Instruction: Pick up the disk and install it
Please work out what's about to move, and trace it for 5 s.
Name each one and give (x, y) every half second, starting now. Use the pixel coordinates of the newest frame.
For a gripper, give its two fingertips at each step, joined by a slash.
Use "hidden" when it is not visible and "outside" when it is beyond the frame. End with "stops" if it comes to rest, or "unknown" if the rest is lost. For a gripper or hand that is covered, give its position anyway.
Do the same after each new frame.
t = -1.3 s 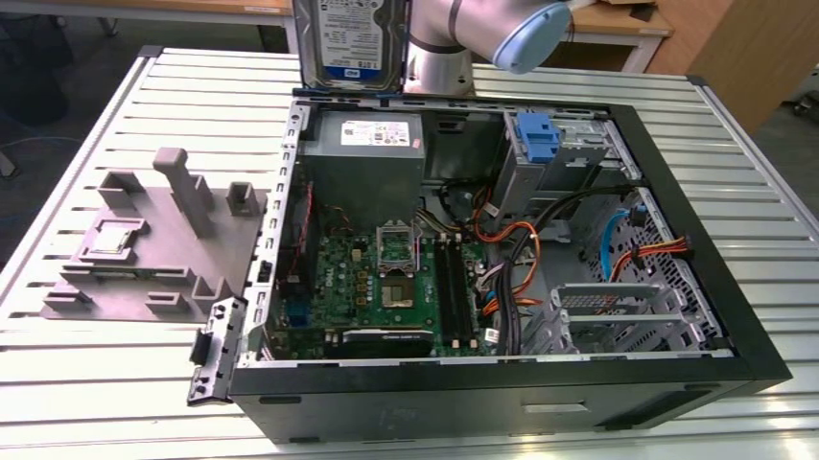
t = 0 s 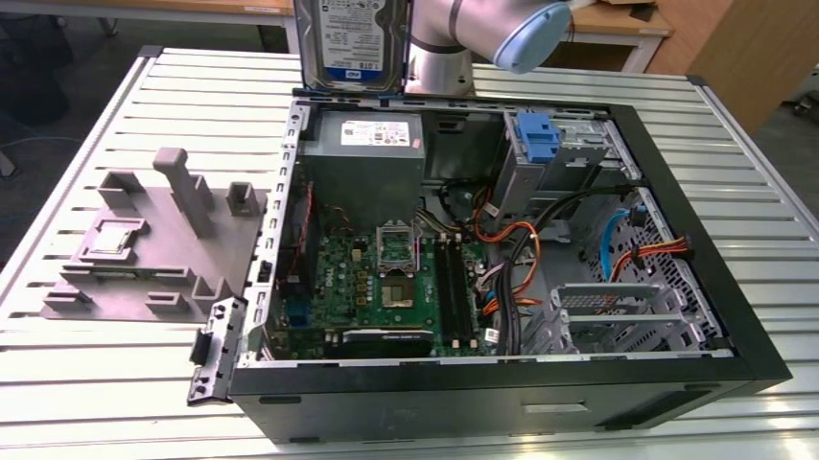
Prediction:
hard disk in blue caddy: (352, 20) (352, 21) (352, 22) (352, 23) (354, 24) (356, 24) (358, 25) (360, 26) (362, 29) stops
gripper: outside outside outside outside outside outside outside outside outside outside/(323, 0) outside/(328, 1)

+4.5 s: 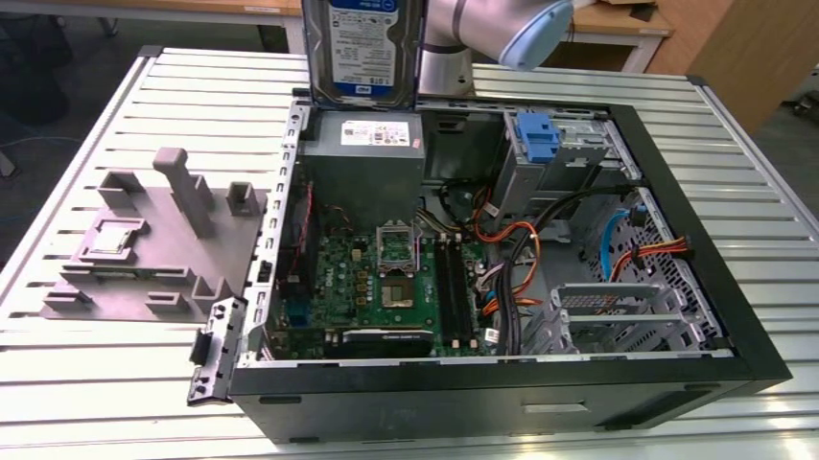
hard disk in blue caddy: (363, 32) (365, 34) (366, 35) (367, 37) (367, 37) (371, 37) (377, 37) (381, 41) (386, 44) (399, 48) (411, 52)
gripper: outside/(323, 0) outside/(328, 1) outside/(328, 5) outside/(327, 6) outside/(327, 6) outside/(327, 6) outside/(337, 7) outside/(338, 11) outside/(348, 15) (374, 2)/(372, 17) (376, 7)/(375, 22)

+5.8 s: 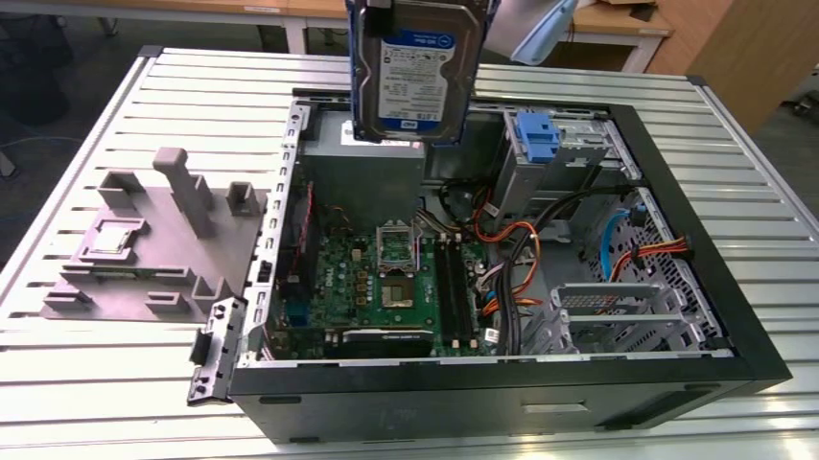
hard disk in blue caddy: (417, 61) (430, 69) (438, 76) (440, 81) (441, 86) (442, 87) (442, 89) (442, 90) (443, 91) (448, 92) (453, 94)
gripper: (379, 19)/(377, 36) (396, 25)/(395, 42) (400, 38)/(399, 56) (401, 47)/(400, 66) (401, 47)/(400, 66) (401, 48)/(401, 67) (401, 49)/(401, 68) (401, 49)/(401, 68) (401, 49)/(401, 69) (403, 49)/(403, 69) (418, 50)/(418, 70)

